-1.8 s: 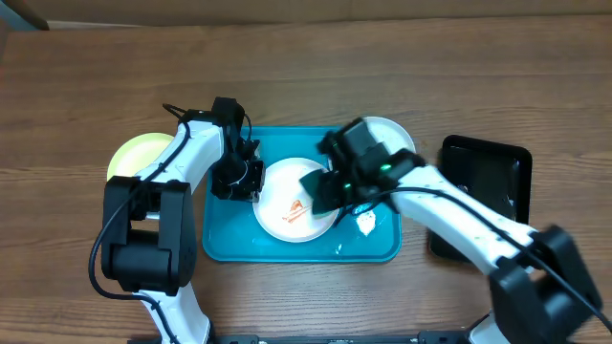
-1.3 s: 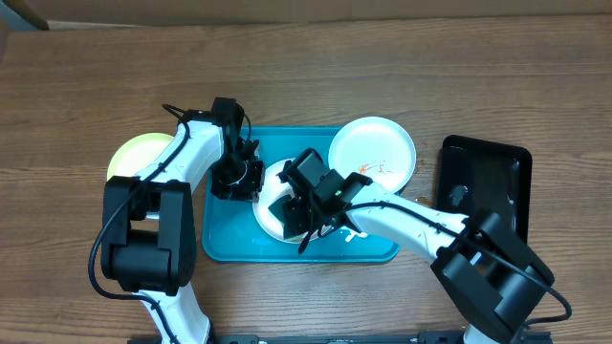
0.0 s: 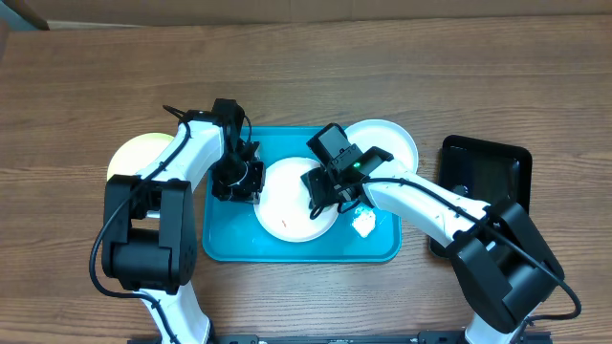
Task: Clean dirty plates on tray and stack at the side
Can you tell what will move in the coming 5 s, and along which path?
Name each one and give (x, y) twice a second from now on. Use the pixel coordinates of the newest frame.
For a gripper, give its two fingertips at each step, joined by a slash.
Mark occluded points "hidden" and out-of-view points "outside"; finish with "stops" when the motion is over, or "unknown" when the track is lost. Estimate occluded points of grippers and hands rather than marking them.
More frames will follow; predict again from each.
pinkish white plate: (296, 200) (297, 200) (297, 200) (296, 200) (297, 200) (299, 200) (295, 201) (283, 195) (268, 182) (249, 158) (252, 141)
green and yellow sponge: (316, 185) (295, 193) (283, 203) (281, 203) (296, 202) (320, 196) (314, 200) (327, 195) (405, 162) (463, 182) (470, 193)
robot's left gripper: (256, 202)/(256, 202) (256, 202)/(256, 202) (256, 202)/(256, 202) (256, 202)/(256, 202) (255, 202)/(255, 202) (258, 202)/(258, 202) (249, 203)/(249, 203) (248, 201)/(248, 201) (224, 185)/(225, 185) (196, 162)/(196, 162) (217, 144)/(217, 144)
robot's right gripper: (323, 194)/(323, 194) (307, 198)/(307, 198) (288, 207)/(288, 207) (292, 203)/(292, 203) (298, 210)/(298, 210) (337, 192)/(337, 192) (315, 199)/(315, 199) (315, 194)/(315, 194) (414, 167)/(414, 167) (484, 179)/(484, 179) (477, 197)/(477, 197)

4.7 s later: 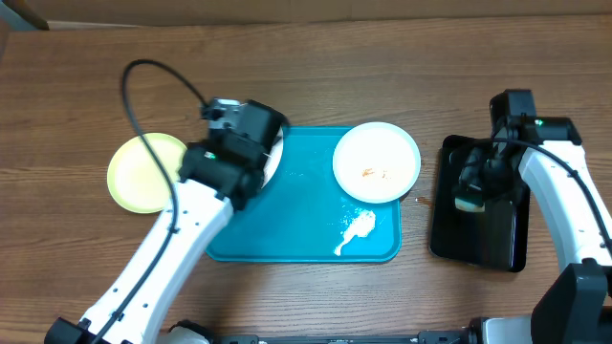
pinkish white plate: (251, 153) (253, 134) (234, 149) (182, 156) (144, 164) (152, 172) stops
white plate: (377, 162) (377, 162) (377, 162) (377, 162) (377, 162) (377, 162) (377, 162) (377, 162) (372, 168) (365, 176) (323, 176)
robot's left gripper: (204, 154)/(204, 154) (219, 141)/(219, 141) (218, 144)/(218, 144) (134, 172)/(135, 172) (101, 197)/(102, 197) (104, 201)/(124, 178) (183, 141)/(213, 129) (289, 132)/(320, 138) (326, 149)/(346, 157) (332, 161)/(332, 161) (273, 169)/(273, 169)

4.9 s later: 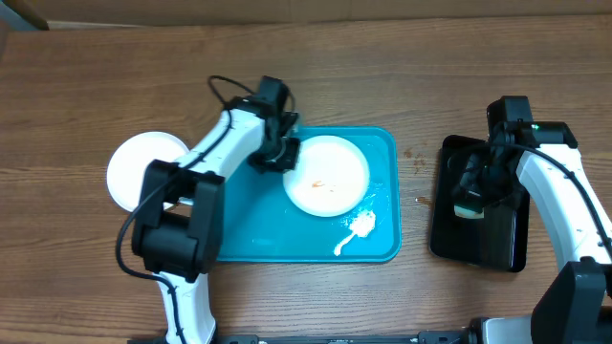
white plate: (326, 176) (305, 178) (303, 180) (303, 181) (303, 181) (303, 181) (306, 183) (312, 187) (317, 191) (322, 192) (325, 191)
green and yellow sponge: (470, 197) (451, 204) (427, 205) (425, 188) (426, 179) (425, 184) (406, 188) (367, 191) (328, 194) (318, 197) (323, 200)
black water tray: (480, 203) (480, 203) (460, 203) (452, 204) (449, 205) (449, 207) (449, 210) stops
robot's left gripper: (283, 168)/(283, 168) (260, 177)/(261, 177) (261, 178)/(261, 178) (261, 178)/(261, 178) (261, 178)/(261, 178) (261, 179)/(261, 179) (261, 179)/(261, 179) (263, 181)/(263, 181) (277, 187)/(277, 187) (282, 189)/(282, 189) (283, 192)/(283, 192)
robot's right gripper: (477, 201)/(478, 201) (457, 207)/(458, 207) (431, 209)/(431, 209) (422, 191)/(422, 191) (430, 177)/(430, 177) (431, 194)/(431, 194) (428, 195)/(428, 195) (391, 181)/(391, 181) (330, 193)/(331, 193) (315, 202)/(315, 202) (321, 212)/(321, 212)

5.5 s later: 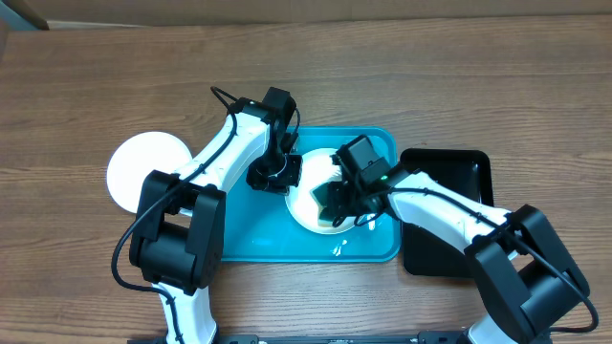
white plate: (328, 191) (326, 189) (323, 193) (311, 190) (281, 166) (268, 145) (274, 135) (235, 144) (189, 157) (153, 161) (155, 167)
green and yellow sponge: (327, 204) (338, 188) (343, 159) (379, 147) (464, 177) (461, 190) stops
robot's left gripper: (284, 192)/(284, 192) (281, 194)/(281, 194) (280, 194)/(280, 194) (277, 194)/(277, 194) (240, 162)/(240, 162) (225, 140)/(226, 140) (247, 129)/(247, 129) (234, 137)/(234, 137) (143, 165)/(143, 165) (103, 182)/(103, 182) (105, 196)/(126, 177)
robot's right gripper: (338, 207)/(338, 207) (349, 186)/(349, 186) (346, 171)/(346, 171) (398, 151)/(398, 151) (470, 181)/(470, 181) (467, 195)/(467, 195) stops

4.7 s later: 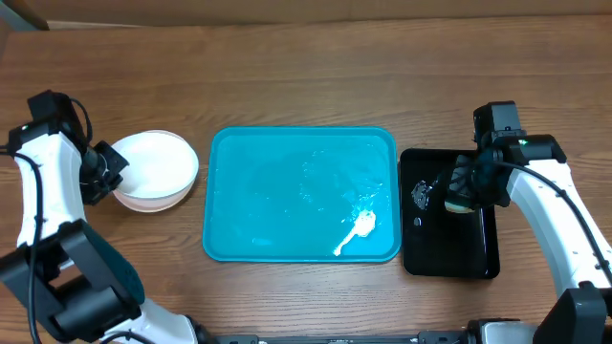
green and yellow sponge: (461, 187) (461, 187) (428, 183) (423, 212) (421, 205) (420, 174) (417, 193) (422, 186) (427, 190) (432, 206) (433, 195)
robot's left gripper: (113, 186)/(113, 186) (108, 195)/(129, 176) (154, 162)/(180, 148) (173, 162)/(200, 151) stops
robot's right gripper: (467, 195)/(467, 195) (466, 195)/(467, 195) (432, 187)/(432, 187) (433, 218)/(433, 218) (427, 211)/(427, 211) (424, 180)/(424, 180) (421, 200)/(422, 201) (420, 199)/(420, 199) (437, 198)/(437, 198) (436, 213)/(439, 214) (430, 197)/(445, 200)

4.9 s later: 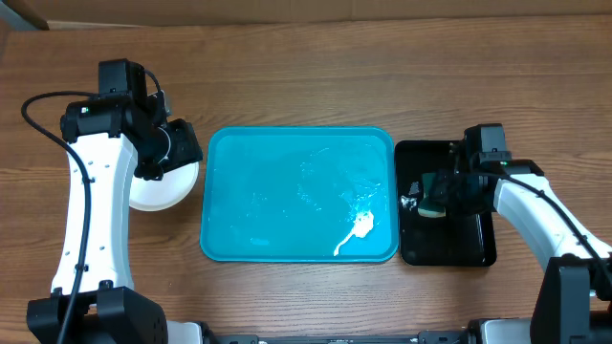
robot's left gripper: (173, 164)/(200, 153) (174, 163)/(202, 153) (189, 169)/(235, 164) (192, 197)/(241, 192) (178, 215)/(232, 219) (172, 225)/(229, 231) stops
robot's right gripper: (434, 198)/(441, 200) (436, 194)/(453, 197) (405, 177)/(447, 179) (417, 181)/(465, 183) (440, 202)/(493, 202) (446, 204)/(501, 204) (447, 204)/(502, 204) (463, 200)/(521, 197) (455, 190)/(511, 181) (440, 197)/(489, 193) (440, 198)/(490, 193)

